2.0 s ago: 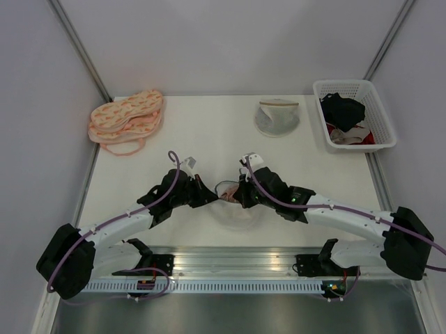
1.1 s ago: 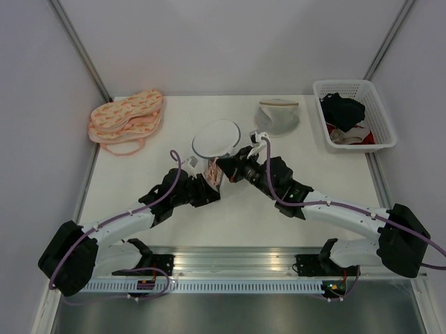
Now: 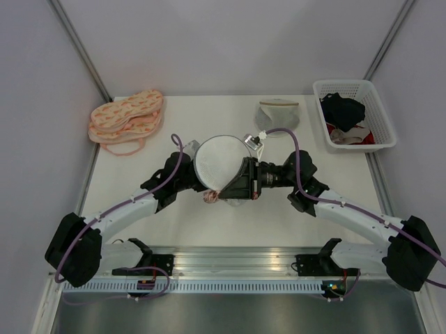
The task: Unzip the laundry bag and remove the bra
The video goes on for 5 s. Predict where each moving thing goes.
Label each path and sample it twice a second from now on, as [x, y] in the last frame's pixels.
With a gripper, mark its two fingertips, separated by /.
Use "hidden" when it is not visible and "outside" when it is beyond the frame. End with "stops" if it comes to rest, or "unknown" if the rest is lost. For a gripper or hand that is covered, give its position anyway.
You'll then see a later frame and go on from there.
white mesh laundry bag: [224, 170] [240, 186] [241, 202] [241, 201] [247, 202] [241, 220] [237, 224] [242, 224] [249, 215] [259, 205] [259, 206]
pink satin bra: [217, 195] [228, 204] [239, 208] [238, 210] [238, 211] [239, 221] [235, 221] [239, 222] [246, 206] [253, 189] [251, 191]
robot's left gripper: [217, 181]/[225, 179] [202, 182]/[219, 176] [200, 184]/[218, 179] [201, 176]/[217, 174] [205, 173]/[220, 175] [222, 174]/[234, 180] [241, 188]/[248, 193] [245, 199]/[245, 199] [245, 217]/[245, 217] [231, 195]/[243, 200] [213, 193]/[228, 199]
robot's right gripper: [219, 196]/[219, 196] [231, 197]/[231, 197] [243, 193]/[243, 193] [241, 195]/[241, 195] [242, 201]/[242, 201] [242, 204]/[242, 204] [242, 204]/[242, 204] [244, 201]/[244, 201] [265, 175]/[265, 175] [264, 179]/[264, 179] [257, 185]/[257, 185]

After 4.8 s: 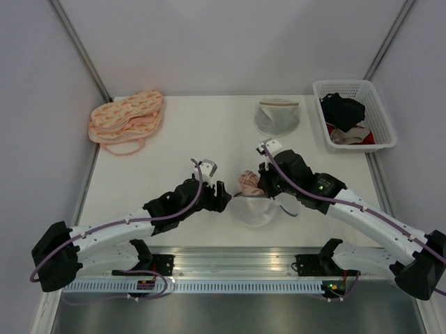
white mesh laundry bag: [261, 207] [256, 205] [257, 205] [259, 203] [253, 206] [249, 213] [256, 213] [253, 211] [240, 212] [233, 212] [228, 211]
pink satin bra: [252, 185] [251, 201] [253, 202] [252, 198] [237, 199] [234, 201] [267, 169] [307, 122] [344, 103] [341, 115] [344, 117]
robot's left gripper: [215, 190]/[231, 196] [216, 188]/[236, 194] [221, 201]/[239, 205] [236, 203]/[236, 203] [236, 205]/[236, 205] [238, 204]/[238, 204] [234, 207]/[234, 207] [228, 205]/[228, 205] [220, 202]/[220, 202] [214, 200]/[214, 200] [206, 202]/[206, 202]
robot's right gripper: [259, 184]/[259, 184] [257, 186]/[257, 186] [257, 186]/[257, 186] [258, 184]/[258, 184] [236, 190]/[236, 190] [242, 202]/[242, 202] [272, 149]/[272, 149] [315, 107]/[315, 107] [361, 85]/[361, 85] [342, 106]/[347, 110] [317, 82]/[339, 92]

